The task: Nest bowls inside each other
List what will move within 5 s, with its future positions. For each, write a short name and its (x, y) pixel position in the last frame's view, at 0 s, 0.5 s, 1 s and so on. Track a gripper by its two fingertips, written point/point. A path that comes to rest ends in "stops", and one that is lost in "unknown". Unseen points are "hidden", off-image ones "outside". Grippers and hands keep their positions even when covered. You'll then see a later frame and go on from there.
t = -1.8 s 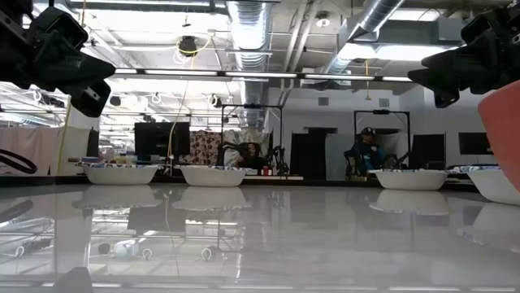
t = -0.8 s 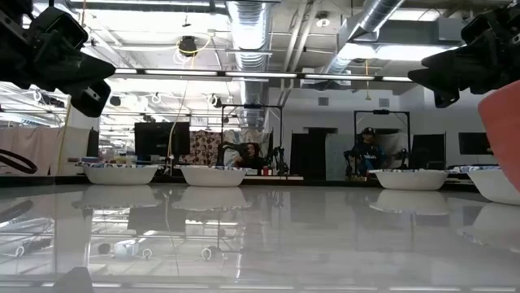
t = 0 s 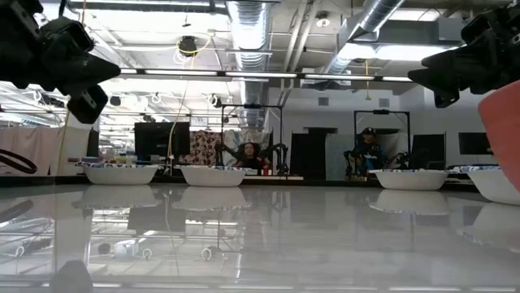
robot's left gripper: (116, 69)/(116, 69) (135, 57)/(135, 57) (133, 43)/(133, 43) (127, 12)/(127, 12) outside outside (118, 6)/(119, 3) (115, 7)/(117, 4) (142, 3)/(144, 0) outside outside
robot's right gripper: (419, 69)/(406, 82) (414, 72)/(403, 84) (403, 68)/(400, 92) (402, 40)/(400, 62) outside/(405, 1) (379, 36)/(387, 37) (384, 89)/(391, 84) (399, 104)/(406, 99) (421, 74)/(425, 77) (460, 44)/(457, 57) outside/(513, 53)

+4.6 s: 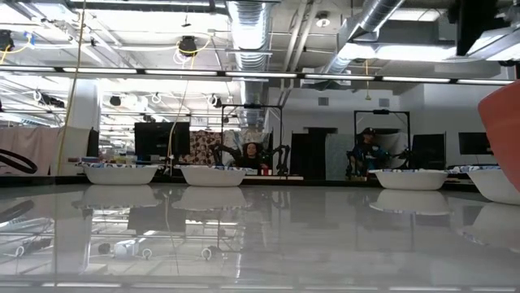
white paper bowl with blue rim: (510, 184) (512, 184) (512, 184) (512, 184) (512, 184) (478, 163) (362, 124) (263, 105) (217, 104) (213, 93) (212, 94)
robot's left gripper: outside outside outside outside outside (163, 5)/outside (169, 19)/(169, 15) (168, 30)/(168, 22) (165, 41)/(165, 37) (179, 60)/(176, 59) (186, 61)/(181, 62)
robot's right gripper: (469, 39)/(465, 53) outside outside outside outside (513, 140)/(513, 140) (352, 88)/(352, 89) (249, 87)/(249, 87) (210, 83)/(210, 83) (220, 84)/(220, 84) (217, 83)/(217, 83)

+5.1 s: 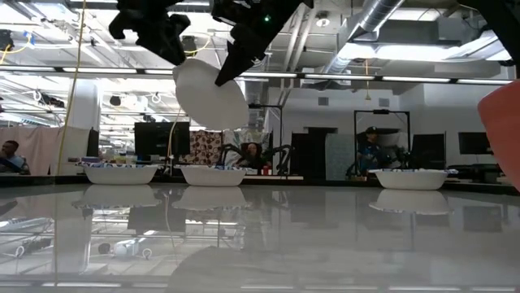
white paper bowl with blue rim: (211, 94) (213, 96) (215, 115) (214, 150) (216, 164) (213, 165) (218, 161) (217, 172) stops
robot's left gripper: (186, 65)/(181, 66) (185, 74)/(180, 75) (175, 57)/(171, 58) (168, 62)/(164, 63) (166, 63)/(163, 64) (166, 64)/(163, 64) (163, 66)/(161, 66) (149, 83)/(147, 82) (130, 123)/(128, 124) (129, 139)/(128, 141) (122, 157)/(122, 160)
robot's right gripper: (217, 83)/(217, 83) (219, 85)/(219, 85) (223, 117)/(223, 117) (222, 154)/(222, 154) (227, 167)/(227, 167) (221, 170)/(221, 167) (207, 137)/(211, 134) (193, 75)/(200, 77) outside/(237, 5) outside/(257, 1) outside/(260, 4)

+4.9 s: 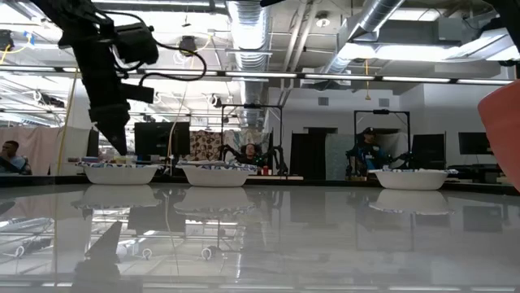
white paper bowl with blue rim: (119, 173) (119, 173) (119, 173) (119, 173) (119, 173) (119, 173) (119, 173) (120, 173) (136, 150) (157, 108) (180, 70)
robot's left gripper: (125, 152)/(125, 154) (115, 176)/(114, 179) (115, 179)/(115, 179) (152, 144)/(152, 144) (143, 150)/(142, 151) (135, 159)/(136, 167) (131, 168)/(131, 178) (130, 173)/(130, 173) (141, 138)/(141, 138) (146, 86)/(146, 86) (161, 51)/(161, 51)
robot's right gripper: outside/(259, 4) outside/(261, 6) (258, 1)/(263, 8) outside/(262, 7) (262, 4)/(265, 11) (263, 5)/(266, 12) (263, 5)/(266, 13) (263, 5)/(267, 13) outside/(265, 12) outside outside

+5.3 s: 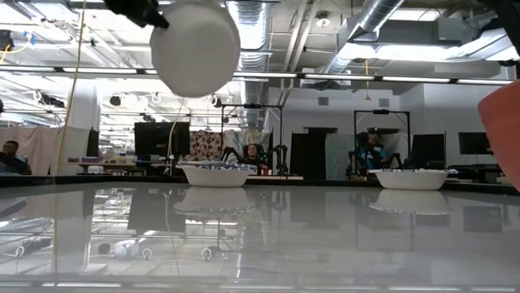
white paper bowl with blue rim: (195, 49) (190, 40) (187, 40) (187, 40) (188, 39) (196, 43) (225, 69) (224, 91) (223, 113) (224, 134) (214, 151)
robot's left gripper: (170, 23)/(170, 23) (162, 10)/(162, 10) (159, 9)/(159, 9) (157, 9)/(157, 9) (155, 13)/(155, 13) (158, 24)/(154, 20) (157, 28)/(154, 24) (156, 29)/(154, 25) (156, 30)/(155, 25) (155, 31)/(155, 26) (158, 37)/(159, 33)
robot's right gripper: outside outside outside (209, 6)/(205, 19) (209, 11)/(208, 12) (211, 23)/(211, 23) (223, 47)/(223, 47) (222, 69)/(222, 69) (213, 103)/(213, 103) (216, 123)/(216, 123) (207, 144)/(207, 144)

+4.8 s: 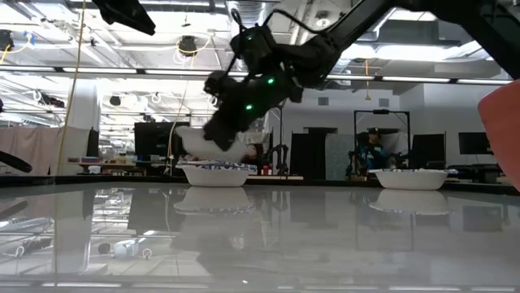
white paper bowl with blue rim: (214, 146) (214, 159) (219, 167) (215, 166) stops
robot's left gripper: (156, 33)/(156, 29) (161, 41)/(162, 37) (161, 41)/(162, 37) (160, 43)/(160, 39) (159, 43)/(160, 39) (160, 38)/(160, 35) (188, 34)/(188, 29) (184, 100)/(184, 100) (186, 127)/(186, 127) (190, 143)/(190, 143) (191, 144)/(191, 144)
robot's right gripper: (206, 138)/(206, 137) (205, 155)/(205, 154) (210, 165)/(210, 164) (198, 162)/(204, 156) (187, 145)/(194, 143) (175, 111)/(178, 113) (252, 69)/(252, 69) (250, 100)/(250, 100) (240, 122)/(240, 122) (245, 137)/(246, 137) (237, 150)/(238, 150)

